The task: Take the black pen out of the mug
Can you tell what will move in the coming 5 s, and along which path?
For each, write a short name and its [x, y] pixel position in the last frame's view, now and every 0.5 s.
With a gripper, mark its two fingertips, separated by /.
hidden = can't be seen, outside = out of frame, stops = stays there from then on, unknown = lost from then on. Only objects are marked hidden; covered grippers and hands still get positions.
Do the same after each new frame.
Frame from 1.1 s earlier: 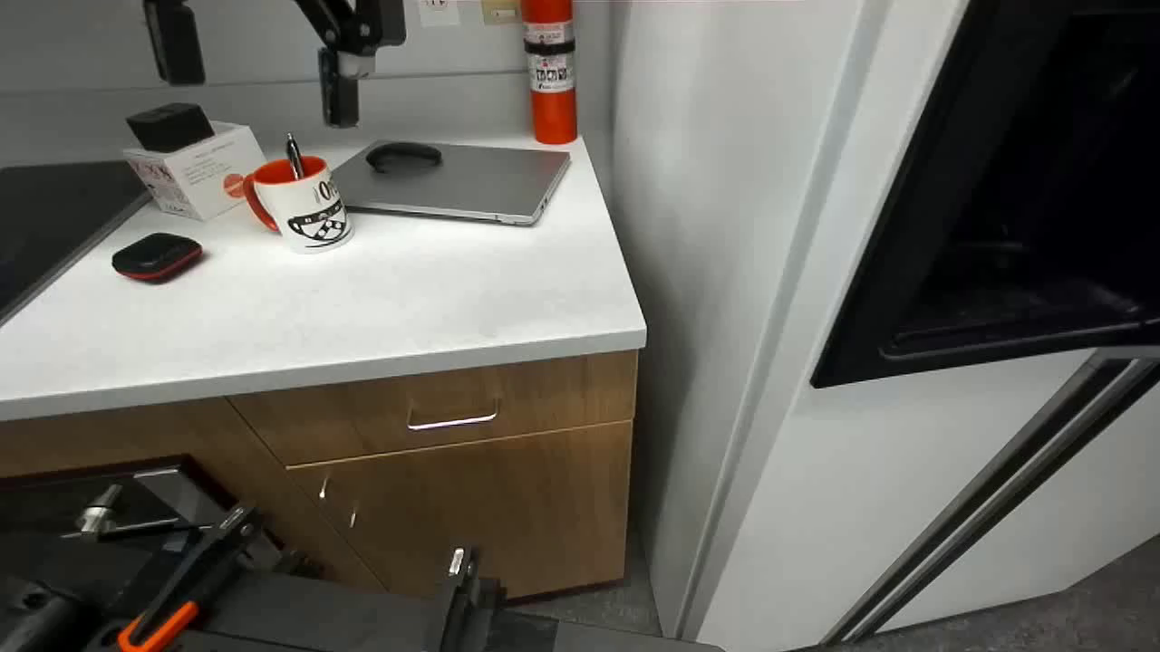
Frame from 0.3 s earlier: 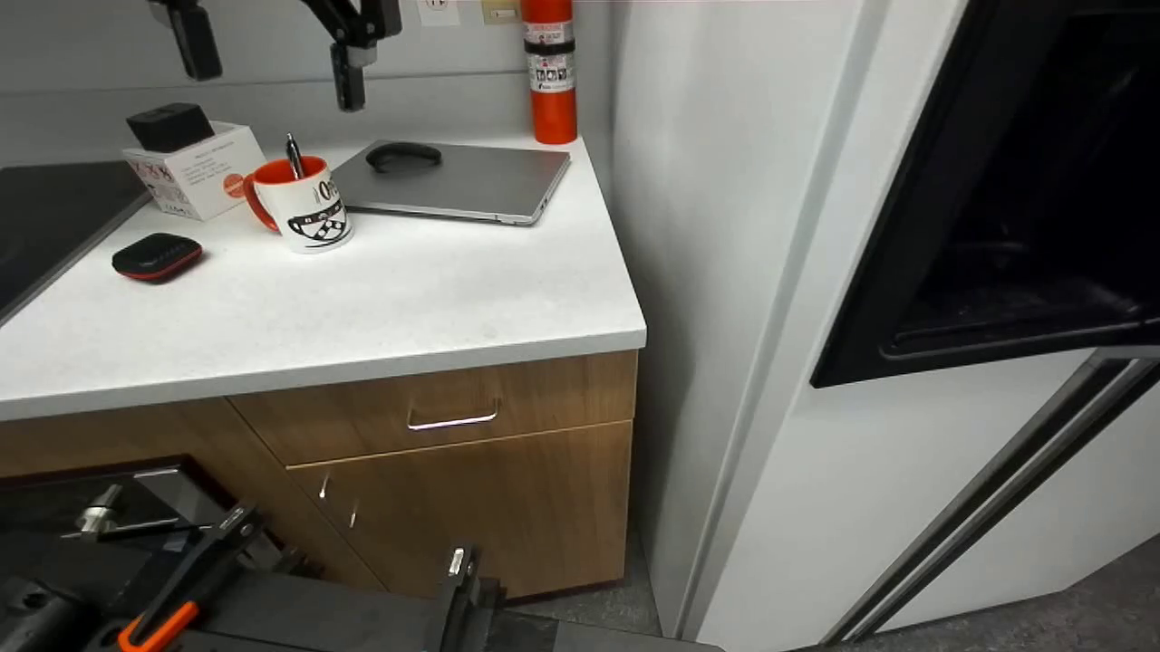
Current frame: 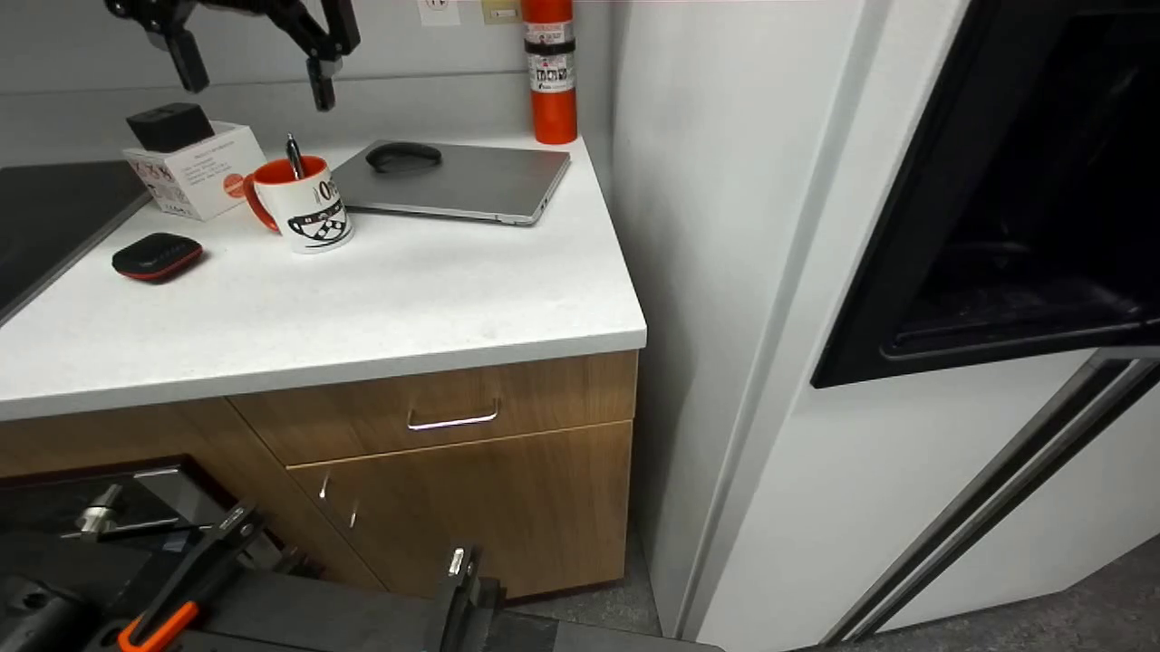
black pen: [303, 185] [303, 185] [303, 185] [303, 185] [303, 185] [303, 185] [303, 185] [303, 185] [296, 167] [286, 141] [275, 114]
black two-finger gripper: [196, 89]/[326, 109] [175, 87]/[302, 113] [211, 96]/[321, 115] [263, 115]/[353, 129] [278, 127]/[364, 138] [267, 145]/[353, 151] [256, 146]/[342, 150] [263, 149]/[329, 151] [266, 130]/[313, 131] [265, 99]/[295, 100] [265, 69]/[277, 69]

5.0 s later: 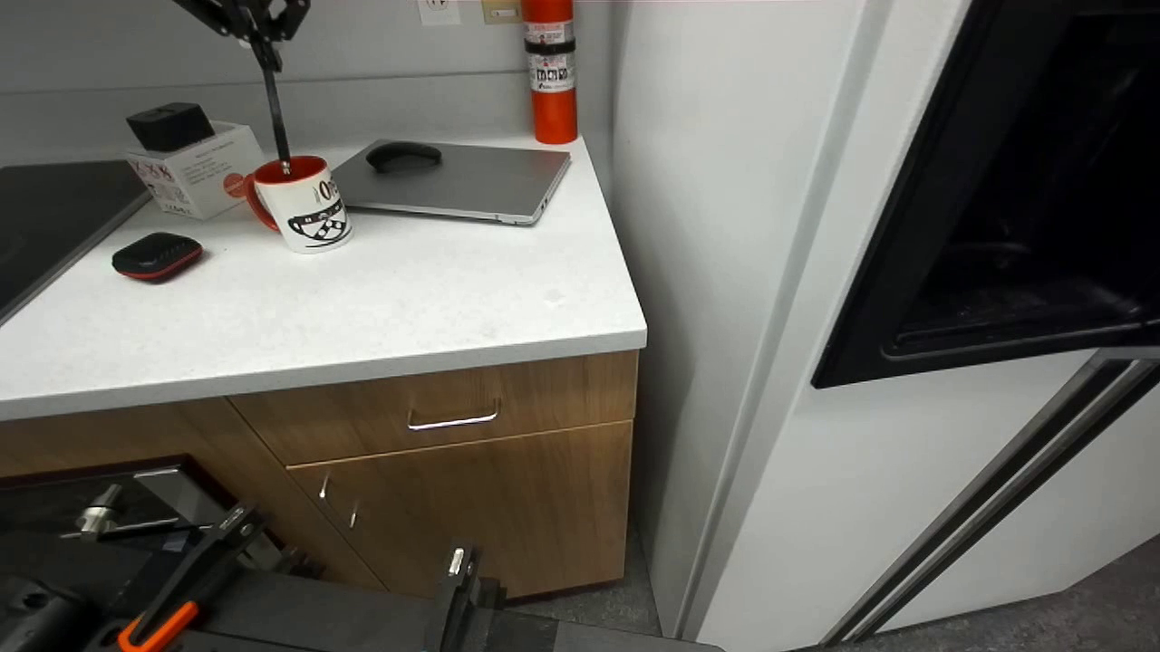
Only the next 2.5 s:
black pen: [275, 114] [284, 100] [324, 219] [363, 249] [370, 261] [362, 263]
black two-finger gripper: [265, 69]/[277, 69] [275, 47]/[288, 47] [324, 172]/[341, 174] [376, 211]/[391, 213] [389, 216]/[420, 222] [382, 203]/[438, 215]

